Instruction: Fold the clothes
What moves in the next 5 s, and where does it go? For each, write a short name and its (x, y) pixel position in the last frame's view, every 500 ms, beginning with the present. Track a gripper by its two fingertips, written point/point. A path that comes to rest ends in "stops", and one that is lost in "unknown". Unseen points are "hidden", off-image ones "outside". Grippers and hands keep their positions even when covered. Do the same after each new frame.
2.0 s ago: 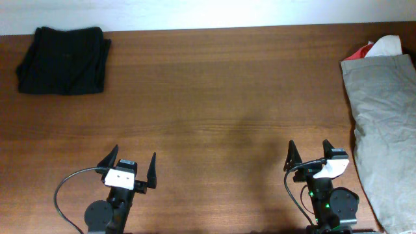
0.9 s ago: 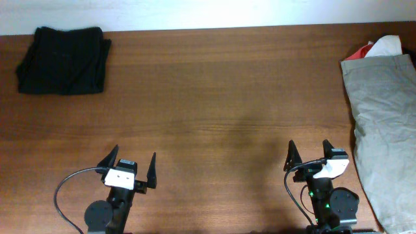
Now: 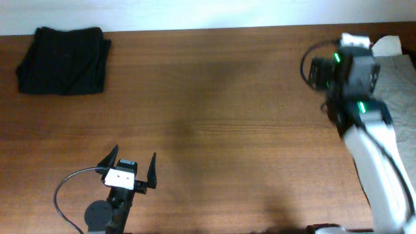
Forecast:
khaki shorts: (392, 144) (392, 144) (392, 144) (392, 144) (392, 144) hidden (257, 113) (237, 117) (228, 120) (226, 121) (221, 122)
robot's right gripper: (323, 59)/(362, 64) (334, 90)/(363, 85) (340, 83)/(370, 82) (349, 85)/(364, 85) (363, 83)/(363, 83) (371, 47)/(371, 47) (169, 98)/(175, 97) (193, 77)/(193, 77) (165, 118)/(166, 118) (157, 117)/(157, 117) (167, 114)/(167, 114)

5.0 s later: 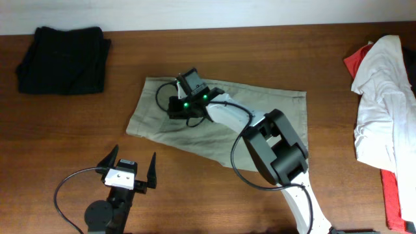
khaki shorts: (221, 122) (209, 133) (209, 133) (209, 133) (209, 133) (210, 133) (215, 132) (221, 133) stops
robot's left gripper: (118, 146)/(154, 153) (118, 146)/(153, 153) (118, 146)/(153, 153) (118, 146)/(154, 153) (118, 146)/(154, 153) (118, 146)/(154, 153) (118, 146)/(153, 153) (118, 146)/(154, 153) (118, 146)/(154, 153) (100, 141)/(140, 143) (103, 81)/(139, 88)
robot's right gripper: (167, 114)/(167, 114) (148, 143)/(150, 143) (236, 69)/(259, 73) (298, 86)/(332, 93) (275, 123)/(296, 125) (276, 122)/(292, 123) (289, 118)/(289, 118) (294, 127)/(298, 130) (302, 67)/(332, 79) (363, 65)/(394, 82) (381, 68)/(412, 88)

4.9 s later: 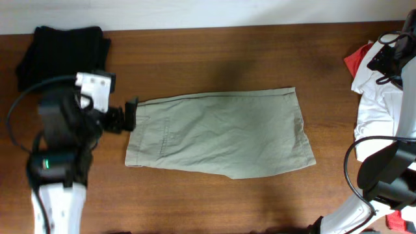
khaki shorts: (221, 133) (221, 133) (221, 133) (201, 133) (189, 129) (198, 128) (207, 128) stops
robot's left gripper: (97, 92)/(135, 100) (114, 126)/(139, 115) (128, 141)/(150, 131) (143, 140)/(143, 140) (106, 96)/(106, 96) (171, 87)/(171, 87) (218, 109)/(218, 109) (228, 128)/(229, 128) (224, 123)/(240, 126) (223, 143)/(224, 143) (233, 159)/(233, 159)

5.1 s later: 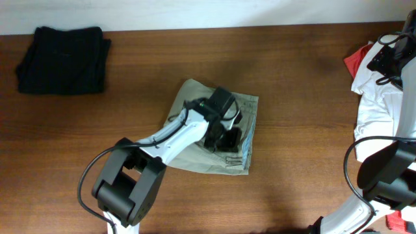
khaki shorts: (211, 130) (211, 129) (213, 127) (213, 127) (213, 127) (213, 127) (218, 128) (209, 117) (169, 88) (128, 58) (103, 40)
robot's left gripper: (236, 154)/(236, 154) (242, 115)/(244, 116) (245, 101)/(257, 103) (239, 160)/(239, 160) (255, 147)/(258, 149) (165, 95)/(189, 96) (183, 118)/(193, 117) (177, 100)/(177, 100) (123, 58)/(123, 58) (100, 36)/(100, 36) (83, 34)/(83, 34)

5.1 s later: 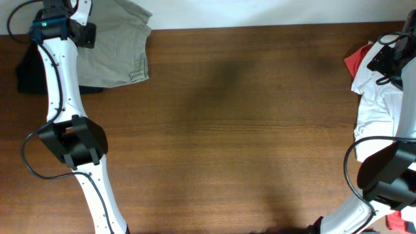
khaki shorts: (102, 40) (91, 37) (73, 36) (72, 44) (74, 52) (73, 54) (71, 56) stops
robot's left gripper: (83, 33)/(83, 33) (75, 27)/(75, 27) (47, 28)/(47, 28) (40, 42)/(40, 42) (2, 51)/(34, 49) (53, 58)/(53, 58) (56, 84)/(56, 84) (51, 42)/(55, 41) (92, 80)/(93, 80) (54, 55)/(88, 49) (72, 94)/(104, 83)

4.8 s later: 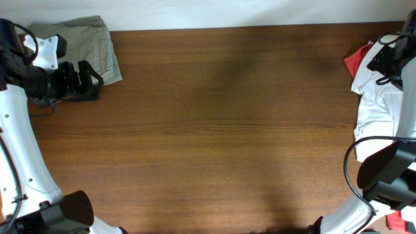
robot's left gripper: (70, 92)/(103, 81) (89, 98)/(121, 90) (129, 141)/(163, 154) (113, 143)/(149, 148) (105, 149)/(140, 147) stops
robot's right gripper: (381, 68)/(412, 88) (381, 68)/(412, 88) (382, 68)/(413, 88) (382, 68)/(413, 88) (382, 68)/(413, 88) (382, 68)/(413, 88) (391, 48)/outside (327, 138)/(358, 153) (300, 138)/(330, 143) stops

